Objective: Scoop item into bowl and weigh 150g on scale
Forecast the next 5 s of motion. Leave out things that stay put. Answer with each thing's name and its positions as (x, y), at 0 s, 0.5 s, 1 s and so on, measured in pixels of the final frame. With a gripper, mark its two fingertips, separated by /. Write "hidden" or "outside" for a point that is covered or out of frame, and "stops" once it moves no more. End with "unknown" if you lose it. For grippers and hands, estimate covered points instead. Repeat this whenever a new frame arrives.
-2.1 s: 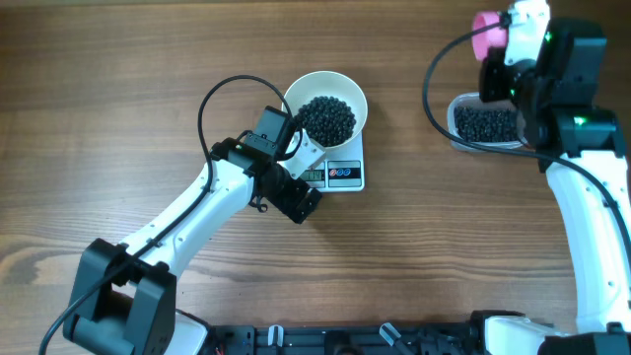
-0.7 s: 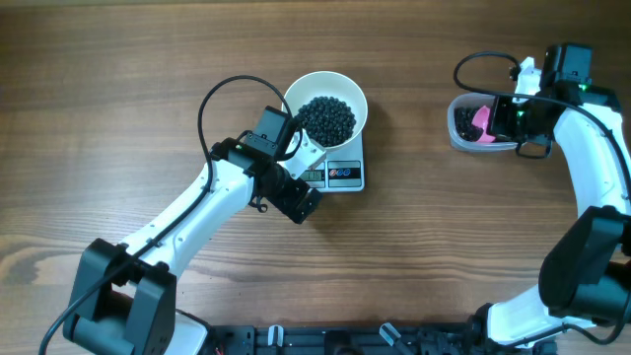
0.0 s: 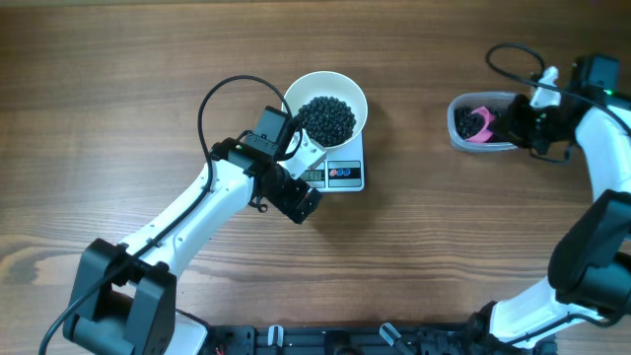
pink scoop with blue handle: (492, 125) (521, 115) (513, 88) (402, 72) (346, 84) (360, 72) (369, 58) (383, 63) (468, 87) (514, 110) (511, 117)
robot's right gripper: (491, 128)/(492, 128) (530, 119)/(531, 119) (521, 96)/(521, 96) (407, 70)/(407, 70) (359, 88)/(360, 87) (370, 79)/(370, 79) (378, 68)/(379, 67) (394, 75)/(395, 74) (486, 82)/(487, 81) (523, 118)/(524, 117) (515, 116)/(516, 115)

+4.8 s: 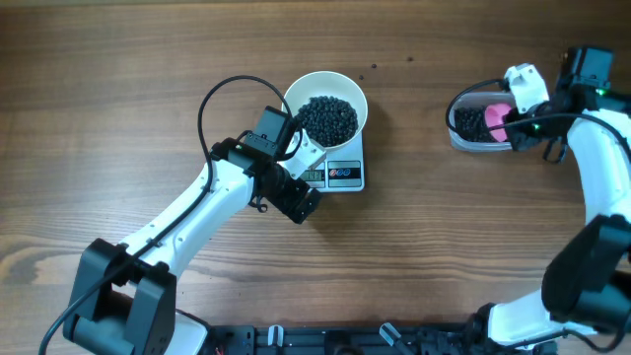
pink scoop with blue handle: (508, 122) (506, 117) (499, 122) (506, 123) (510, 118) (495, 122) (497, 113) (504, 100) (453, 87) (402, 75) (373, 73)
robot's right gripper: (509, 126)/(510, 126) (516, 119)/(516, 119) (496, 124)/(497, 124) (495, 124)/(496, 124) (513, 119)/(514, 118) (488, 127)/(489, 127) (514, 118)/(515, 118) (507, 105)/(508, 105) (476, 92)/(476, 92) (407, 73)/(407, 73) (368, 86)/(368, 85)

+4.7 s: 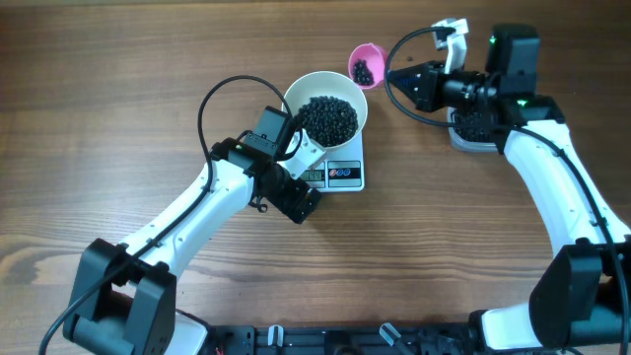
pink scoop with blue handle: (382, 70) (367, 74) (358, 69) (359, 63) (358, 78) (354, 93) (348, 94) (338, 103) (341, 90) (334, 106) (330, 107)
robot's right gripper: (389, 77)/(389, 77) (367, 86)/(367, 85) (367, 78)/(367, 78) (368, 74)/(369, 74) (370, 76)/(371, 76) (364, 99)/(365, 98) (355, 100)/(355, 100) (346, 108)/(346, 108) (349, 96)/(349, 95) (342, 113)/(343, 112) (341, 110)/(342, 110)

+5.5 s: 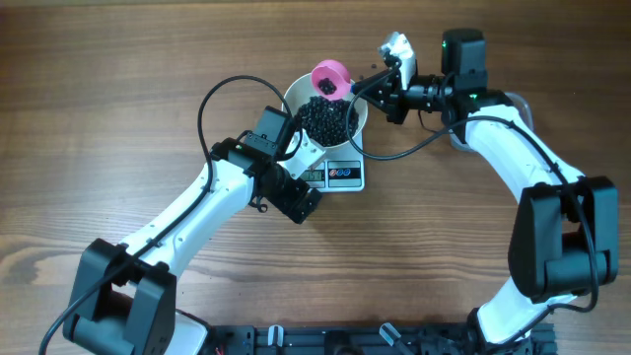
pink scoop with blue handle: (345, 83) (348, 101) (342, 107) (333, 114) (338, 105) (342, 99) (343, 99) (345, 91) (351, 88) stops
robot's right gripper: (356, 88)/(356, 88) (358, 105)/(358, 104) (350, 113)/(351, 113) (340, 121)/(341, 121) (354, 103)/(354, 102) (354, 103)/(354, 103) (354, 103)/(354, 103) (356, 96)/(357, 96) stops

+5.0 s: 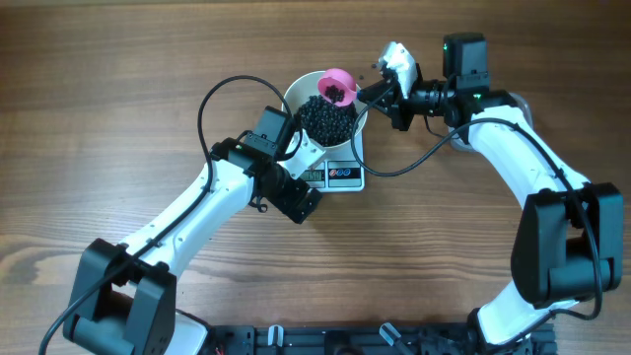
pink scoop with blue handle: (351, 90) (350, 91) (363, 86) (439, 68) (502, 85) (501, 121) (501, 120) (486, 120) (485, 119) (497, 127) (500, 129)
robot's right gripper: (360, 96)/(361, 95) (360, 96)/(360, 95) (375, 91)/(375, 91) (454, 75)/(454, 75) (516, 90)/(516, 90) (504, 129)/(505, 130) (502, 122)/(503, 122) (484, 120)/(485, 120) (480, 120)/(492, 121) (516, 92)/(536, 91) (468, 102)/(469, 102)

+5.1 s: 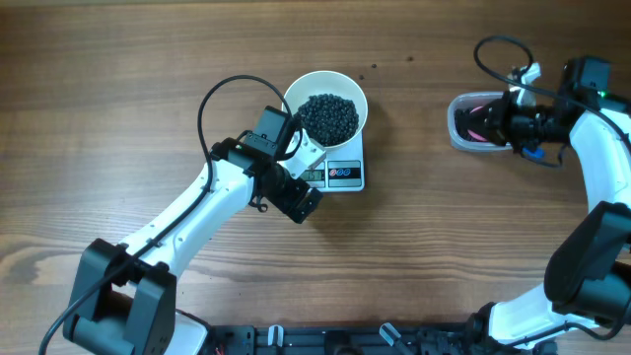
robot's right gripper: (461, 122)/(461, 122) (512, 168)/(512, 168) (552, 135)/(553, 136) (538, 68)/(557, 77) (525, 75)/(558, 67) (543, 70)/(560, 91) (583, 126)/(597, 165) (541, 119)/(558, 154) (528, 121)/(546, 157) (520, 119)/(523, 146) (517, 112)/(518, 123)

